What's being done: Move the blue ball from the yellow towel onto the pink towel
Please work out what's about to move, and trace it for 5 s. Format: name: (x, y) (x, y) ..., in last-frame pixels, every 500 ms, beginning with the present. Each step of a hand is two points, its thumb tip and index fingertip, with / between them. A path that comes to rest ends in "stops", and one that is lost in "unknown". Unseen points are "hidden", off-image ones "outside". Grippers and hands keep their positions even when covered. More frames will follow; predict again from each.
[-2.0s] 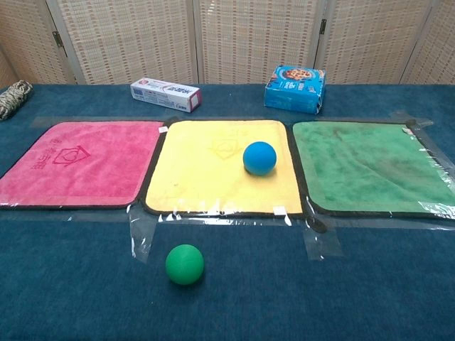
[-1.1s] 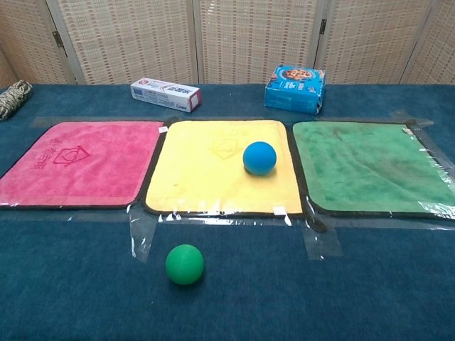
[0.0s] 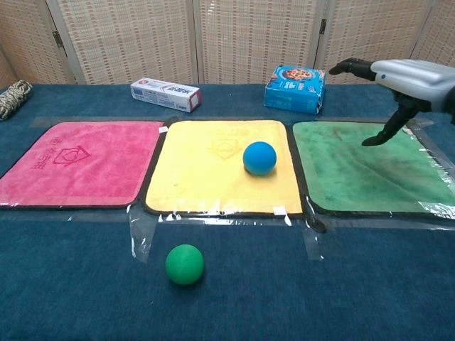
blue ball: (259, 158) (259, 158) (259, 158) (252, 158) (217, 157) (208, 158) stops
left robot hand: outside outside outside outside outside outside outside (127, 95)/(182, 85) (168, 115)/(216, 110) (207, 131)/(239, 133) (215, 146)/(234, 154)
right robot hand: (363, 143)/(331, 72) (313, 151)/(280, 87) (289, 160)/(252, 102) (269, 163)/(232, 107) (234, 156)/(197, 96) (234, 133)/(195, 66) (265, 118)/(225, 45) outside outside outside outside

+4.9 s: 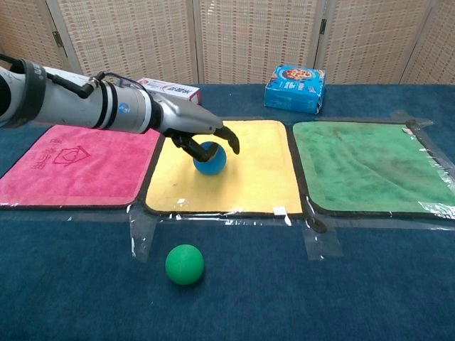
blue ball: (210, 158) (199, 160) (179, 164) (134, 170) (115, 178) (119, 178) (120, 179) (121, 174) (123, 165) stops
left robot hand: (215, 146)/(237, 152) (213, 148)/(225, 160) (198, 152)/(200, 167) (162, 141)/(165, 156) (144, 143)/(173, 132) (138, 177)/(165, 159) (129, 194)/(163, 174) (118, 188)/(159, 175) (108, 174)/(148, 162) (98, 159)/(137, 146) (99, 172)/(142, 158)

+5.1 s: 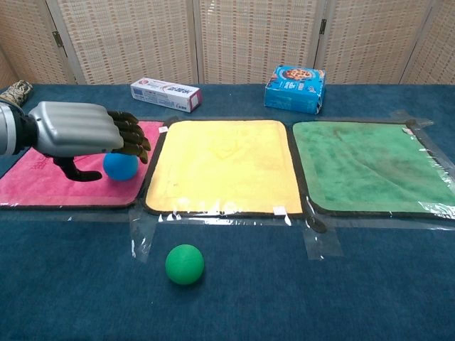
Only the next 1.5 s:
blue ball: (121, 164) (118, 163) (106, 158) (101, 156)
left robot hand: (100, 175)/(144, 162) (101, 185)/(142, 175) (87, 172)/(123, 163) (85, 166)/(121, 153)

